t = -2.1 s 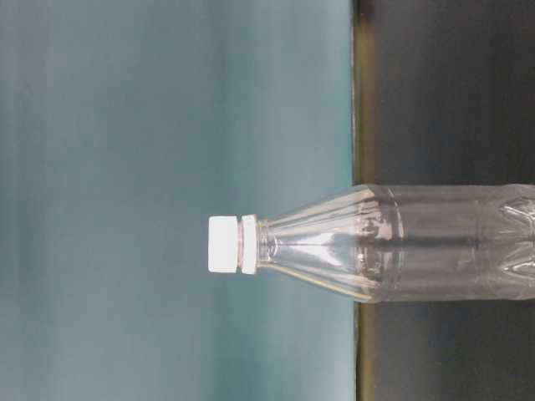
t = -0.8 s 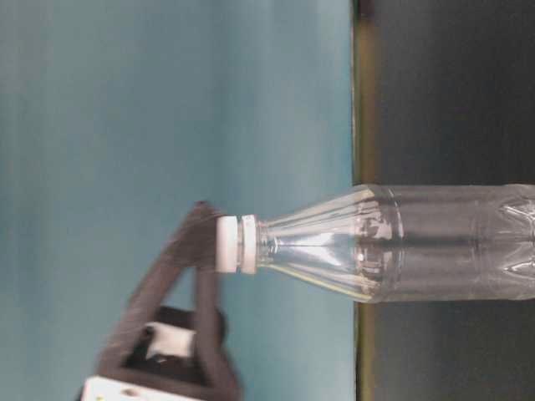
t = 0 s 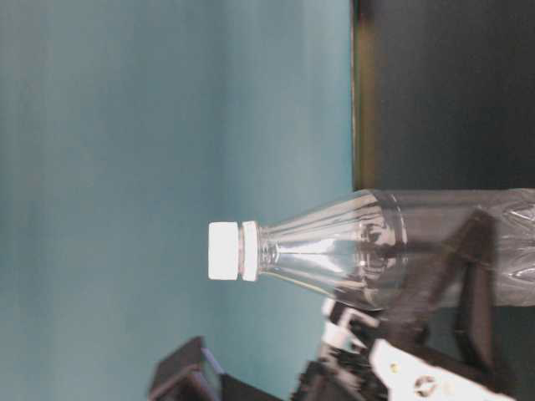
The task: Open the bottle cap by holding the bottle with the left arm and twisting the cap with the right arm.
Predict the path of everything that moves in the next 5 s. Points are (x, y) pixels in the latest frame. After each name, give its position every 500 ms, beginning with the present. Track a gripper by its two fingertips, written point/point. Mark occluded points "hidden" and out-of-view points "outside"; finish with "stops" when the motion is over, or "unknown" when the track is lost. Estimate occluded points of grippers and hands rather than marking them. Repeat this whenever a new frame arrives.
left gripper: outside outside outside (153, 132)/(103, 173) (196, 176)/(164, 233) (237, 217)/(223, 287) (244, 231)/(237, 267) (237, 249)/(239, 243) (234, 258)/(242, 234) (223, 250)/(234, 227) (186, 224)/(189, 243)
right gripper: (483, 212)/(434, 236) (502, 210)/(444, 235) (503, 212)/(447, 232) stops

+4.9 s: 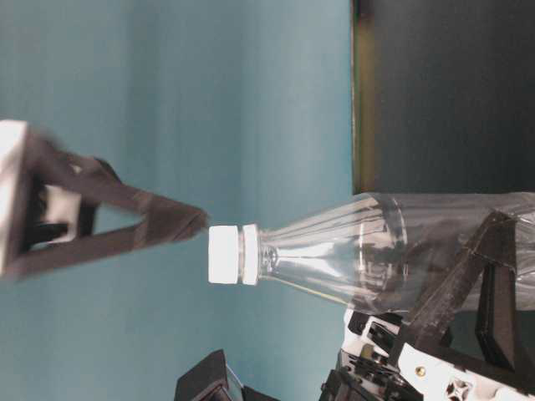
left gripper: (194, 224)/(207, 220) (163, 225)/(137, 309) (215, 214)/(202, 301) (244, 216)/(238, 284) (243, 236)/(241, 268) (238, 254)/(243, 251) (234, 264)/(244, 239) (235, 262)/(245, 238) (226, 257)/(233, 246) (170, 252)/(152, 263) (142, 238)/(108, 266)

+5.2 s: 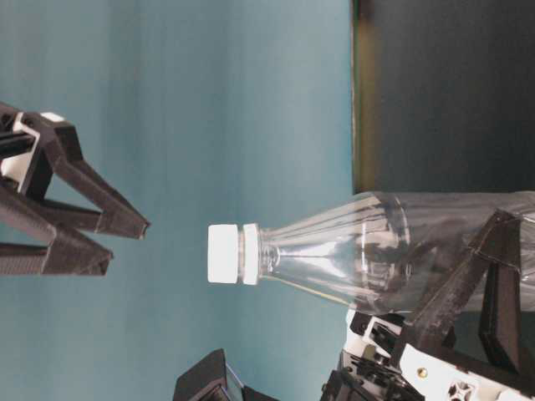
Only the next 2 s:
left gripper: (147, 229)/(110, 261) (175, 190)/(139, 271) (218, 212)/(196, 296) (238, 226)/(229, 272) (233, 241)/(231, 250)

